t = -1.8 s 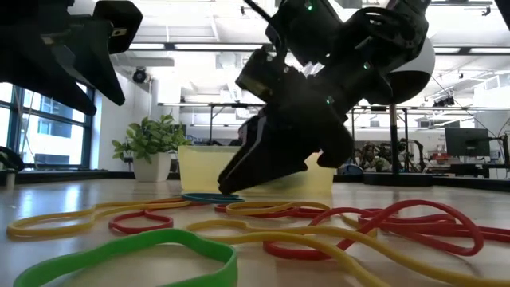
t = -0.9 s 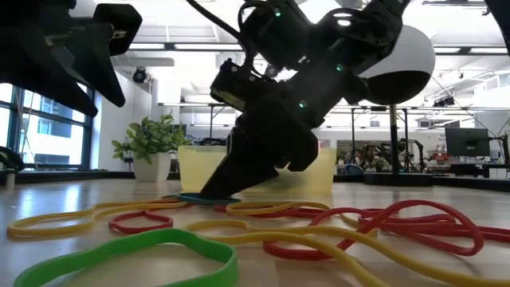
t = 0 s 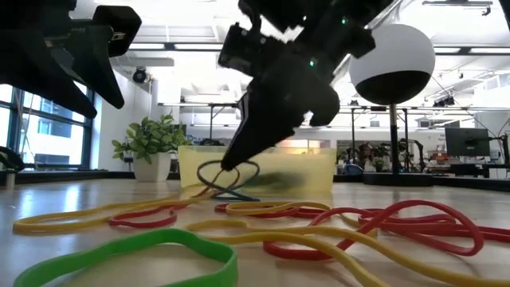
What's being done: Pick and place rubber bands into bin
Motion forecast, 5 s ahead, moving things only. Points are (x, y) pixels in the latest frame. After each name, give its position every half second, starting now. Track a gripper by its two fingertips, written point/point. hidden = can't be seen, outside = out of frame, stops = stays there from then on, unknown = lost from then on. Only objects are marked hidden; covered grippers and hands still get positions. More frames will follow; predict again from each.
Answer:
blue rubber band: (229, 180) (239, 150) (268, 148) (264, 169) (245, 200) stops
red rubber band: (177, 204) (209, 169) (232, 168) (239, 178) (243, 195) (243, 206) (243, 206) (243, 206) (261, 186) (280, 166) (284, 113)
robot's right gripper: (221, 164)/(221, 164) (225, 97)/(225, 97) (262, 105)/(262, 105) (268, 110)/(265, 113) (280, 157)/(276, 158) (291, 162)/(281, 164) (321, 212)/(305, 206) (319, 215)/(313, 212) (322, 210)/(321, 210) (319, 152)/(319, 152) (294, 73)/(294, 73)

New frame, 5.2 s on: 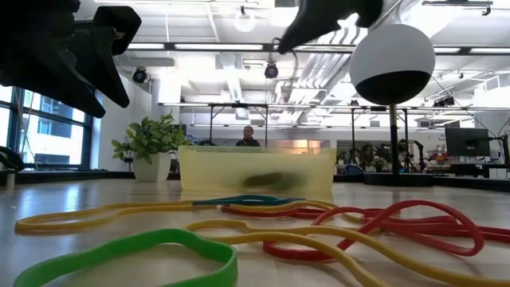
red rubber band: (283, 84) (255, 97) (233, 132) (224, 142) (218, 147) hidden hidden hidden hidden hidden hidden
robot's left gripper: (128, 108)/(109, 118) (131, 106)/(113, 116) (130, 107)/(112, 117) (131, 107)/(113, 117) (132, 106)/(114, 116) (132, 106)/(114, 116) (138, 95)/(116, 104) (153, 129)/(135, 140) (152, 133)/(133, 144) stops
robot's right gripper: (278, 50)/(278, 50) (251, 60)/(251, 60) (227, 98)/(227, 98) (218, 117)/(218, 117) (218, 121)/(220, 121) (222, 125)/(224, 127) (227, 122)/(222, 123) (301, 140)/(285, 145) (324, 145)/(300, 151) (350, 187)/(321, 188) (341, 197)/(316, 195)

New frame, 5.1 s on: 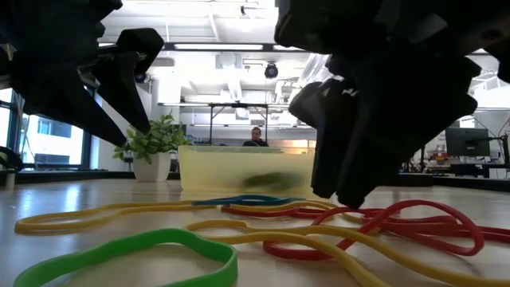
red rubber band: (375, 229) (375, 229) (375, 227) (371, 198) (310, 109) (271, 36) (280, 36) (279, 47) (256, 33) (253, 30) (244, 32)
red rubber band: (442, 226) (442, 226) (442, 225) (438, 220) (396, 195) (292, 143) (297, 138) (278, 156) (251, 133) (260, 137) (253, 140)
robot's left gripper: (150, 134)/(131, 145) (149, 135)/(130, 146) (149, 135)/(130, 146) (149, 135)/(130, 146) (149, 135)/(130, 146) (150, 134)/(131, 145) (146, 141)/(127, 152) (184, 90)/(168, 100) (217, 105)/(206, 110) (245, 138)/(235, 142) (250, 137)/(235, 145)
robot's right gripper: (341, 203)/(317, 200) (348, 219)/(329, 216) (344, 220)/(343, 220) (328, 142)/(327, 142) (293, 11)/(293, 12) outside outside outside outside outside outside

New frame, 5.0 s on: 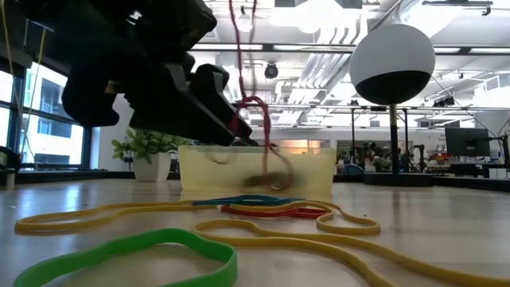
red rubber band: (244, 32) (241, 30) (241, 30) (265, 60) (293, 54) (326, 67) (332, 67) (366, 72) (365, 118) (356, 174) (351, 207)
red rubber band: (253, 140) (241, 140) (241, 140) (233, 165) (229, 159) (227, 147) (184, 137) (122, 160) (118, 161) (127, 155) (143, 148)
robot's left gripper: (250, 137)/(235, 145) (249, 138)/(234, 145) (242, 142)/(241, 142) (218, 171)/(218, 172) (196, 180)/(196, 180) (161, 195)/(161, 195) (127, 130)/(127, 130) (110, 134)/(110, 134) (141, 98)/(141, 98) (137, 97)/(137, 97) (134, 101)/(133, 102)
robot's right gripper: outside outside outside outside outside (362, 9)/(362, 9) (370, 20)/(370, 20) (372, 19)/(372, 19) (352, 19)/(352, 19) (326, 137)/(325, 137) (328, 155)/(316, 156)

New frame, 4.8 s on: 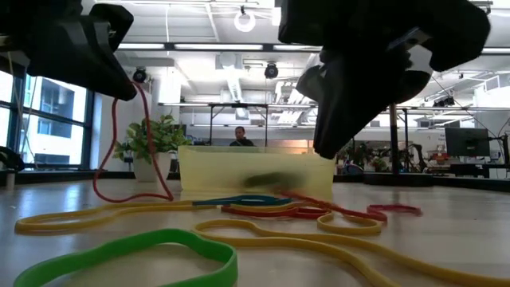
red rubber band: (133, 151) (159, 142) (185, 133) (229, 125) (225, 140) hidden hidden hidden hidden hidden hidden
robot's left gripper: (135, 99)/(135, 99) (140, 97)/(140, 97) (191, 93)/(191, 93) (238, 75)/(238, 75) (223, 108)/(223, 108) (215, 125)/(213, 128) (222, 114)/(210, 118) (181, 93)/(161, 101) (133, 137)/(111, 148) (136, 136)/(115, 148) (138, 134)/(119, 146)
robot's right gripper: (323, 156)/(318, 156) (326, 156)/(312, 155) (343, 164)/(332, 158) (365, 161)/(352, 155) (369, 152)/(355, 146) (367, 151)/(354, 146) (360, 181)/(346, 173) (351, 202)/(334, 195) (337, 205)/(328, 201) (334, 223)/(330, 219) (340, 217)/(339, 217)

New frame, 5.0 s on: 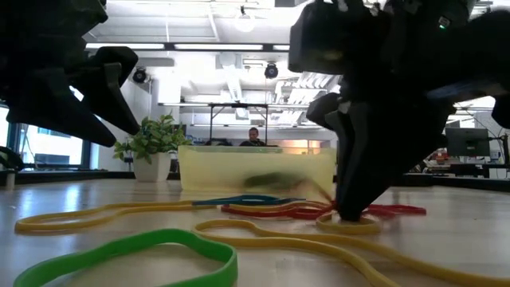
red rubber band: (354, 204) (344, 155) (297, 88) (279, 121) (258, 130) hidden hidden hidden hidden hidden hidden
robot's right gripper: (340, 217)/(339, 217) (328, 137)/(328, 137) (287, 70)/(287, 70) (269, 97)/(269, 97) (256, 102)/(256, 102) (249, 139)/(249, 139) (249, 142)/(250, 142) (243, 113)/(240, 116) (258, 97)/(249, 103) (254, 170)/(246, 172) (255, 184)/(251, 185)

